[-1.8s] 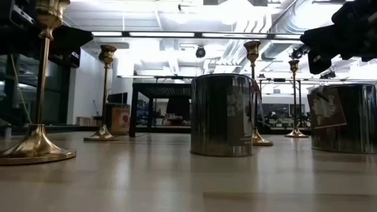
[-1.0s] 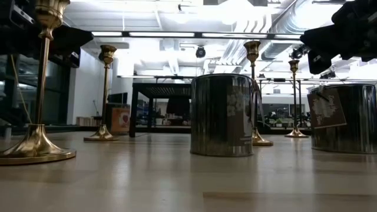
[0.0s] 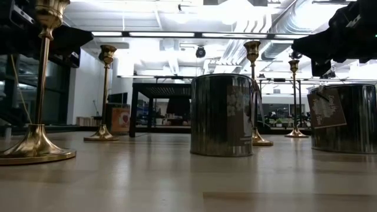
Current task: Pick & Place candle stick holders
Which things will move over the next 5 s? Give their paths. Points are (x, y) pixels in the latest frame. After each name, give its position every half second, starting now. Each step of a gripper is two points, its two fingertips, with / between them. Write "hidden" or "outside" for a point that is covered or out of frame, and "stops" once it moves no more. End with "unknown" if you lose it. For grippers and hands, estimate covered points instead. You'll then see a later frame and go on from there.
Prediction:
brass candlestick holder: (295, 99) (295, 99) (295, 99) (295, 99) (295, 99) (295, 99) (295, 99) (295, 99) (294, 99) (284, 87) (273, 72)
robot's right gripper: (293, 45)/(291, 47) (288, 57)/(288, 60) (289, 59)/(289, 62) (289, 65)/(293, 71) (292, 76)/(302, 78) (292, 77)/(304, 79) (288, 80)/(299, 82) (286, 82)/(294, 84) (288, 83)/(291, 84) (278, 69)/(280, 70) (267, 53)/(268, 53)

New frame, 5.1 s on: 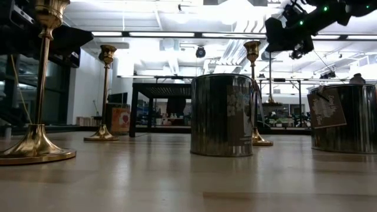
brass candlestick holder: (270, 69) (258, 64) (245, 58) (234, 54) (227, 58) stops
robot's right gripper: (265, 49)/(267, 49) (254, 32)/(255, 32) (236, 29)/(236, 30) (228, 36)/(229, 37) (224, 40)/(224, 41) (224, 43)/(225, 43) (225, 46)/(226, 47) stops

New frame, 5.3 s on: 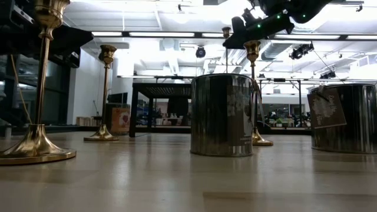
robot's right gripper: (224, 45)/(226, 47) (223, 43)/(228, 47) (230, 43)/(236, 47) (244, 41)/(246, 47) (261, 42)/(260, 53) (279, 54)/(282, 66) (267, 59)/(266, 73) (249, 69)/(252, 81) (247, 72)/(249, 79) (247, 74)/(248, 78) (247, 75)/(247, 76)

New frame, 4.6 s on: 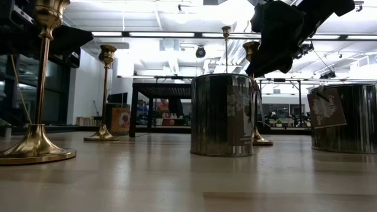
brass candlestick holder: (254, 93) (253, 94) (254, 90) (254, 87) (254, 80) (254, 59) (255, 32) (249, 17) (239, 34) (233, 53) (232, 59)
robot's right gripper: (247, 74)/(248, 78) (247, 75)/(247, 76) (247, 73)/(247, 75) (248, 69)/(248, 70) (248, 61)/(248, 62) (252, 37)/(252, 40) (256, 15)/(255, 18) outside (239, 25)/(240, 26) (229, 44)/(229, 45) (230, 46)/(231, 47)

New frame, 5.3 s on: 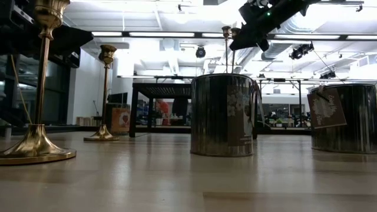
robot's right gripper: (231, 48)/(232, 49) (229, 45)/(232, 49) (233, 17)/(235, 25) (234, 1)/(235, 13) outside/(236, 2) outside outside outside outside outside outside

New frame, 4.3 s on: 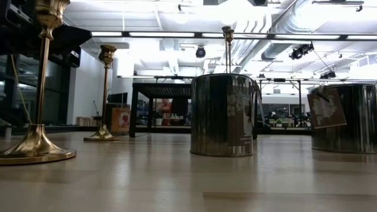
robot's left gripper: (89, 35)/(89, 35) (89, 35)/(89, 35) (89, 35)/(89, 35) (89, 35)/(89, 35) (87, 34)/(87, 34) (84, 37)/(84, 37) (93, 34)/(93, 33) (110, 51)/(116, 47) (119, 69)/(126, 69) (119, 86)/(122, 86) (116, 94)/(123, 94)

